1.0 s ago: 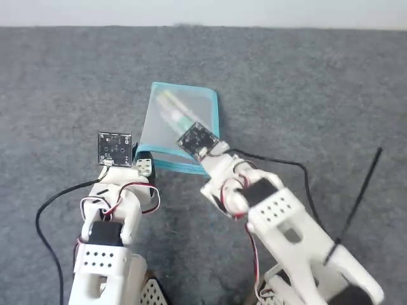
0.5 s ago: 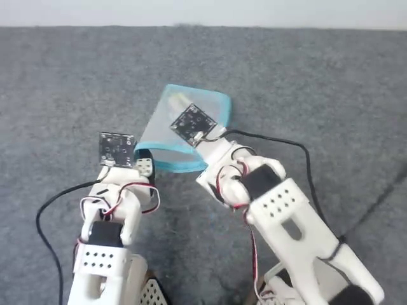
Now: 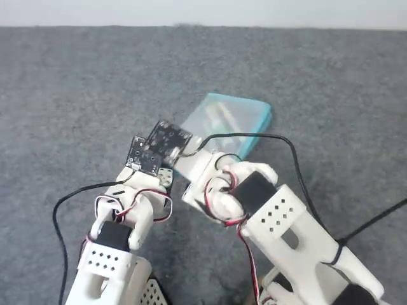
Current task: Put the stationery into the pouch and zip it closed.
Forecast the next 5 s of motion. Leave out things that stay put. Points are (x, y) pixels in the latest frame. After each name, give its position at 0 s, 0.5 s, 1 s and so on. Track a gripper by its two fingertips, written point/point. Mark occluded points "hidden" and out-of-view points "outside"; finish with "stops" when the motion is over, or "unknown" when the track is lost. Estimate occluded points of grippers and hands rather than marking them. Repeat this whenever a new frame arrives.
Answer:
translucent mesh pouch with blue trim: (215, 136) (204, 134) (197, 132) (197, 132) (196, 130) (205, 115) (208, 113) (207, 127) (214, 128) (221, 125) (224, 128)
green and white glue stick: (222, 133) (208, 132) (200, 131) (200, 131) (199, 130) (209, 115) (214, 113) (212, 128) (218, 126) (225, 121) (228, 122)
cream pen: (231, 128) (217, 126) (208, 124) (208, 124) (207, 122) (217, 108) (223, 107) (221, 121) (227, 120) (233, 115) (238, 114)
light blue pen: (214, 142) (200, 141) (192, 140) (192, 140) (192, 139) (202, 124) (207, 122) (205, 136) (211, 135) (218, 131) (222, 132)
left gripper: (162, 156)/(166, 158) (152, 154)/(157, 156) (147, 152)/(151, 154) (147, 152)/(151, 154) (146, 151)/(150, 153) (154, 152)/(175, 157) (163, 155)/(196, 162) (162, 155)/(184, 162) (151, 152)/(157, 154) (144, 151)/(149, 152) (144, 152)/(163, 154)
right gripper: (182, 159)/(201, 138) (180, 170)/(201, 147) (187, 175)/(212, 150) (193, 170)/(221, 144) (199, 152)/(210, 141) (207, 126)/(213, 121) (207, 119)/(213, 116) (206, 136)/(211, 132) (217, 136)/(223, 132) (230, 130)/(235, 127) (246, 133)/(260, 127)

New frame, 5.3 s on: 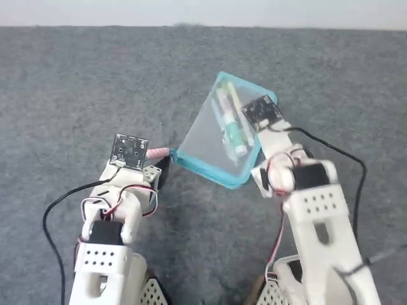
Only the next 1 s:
left gripper: (144, 152)/(170, 156) (135, 156)/(172, 161) (134, 168)/(173, 172)
right gripper: (256, 135)/(275, 128) (269, 167)/(281, 163) (273, 186)/(280, 184)

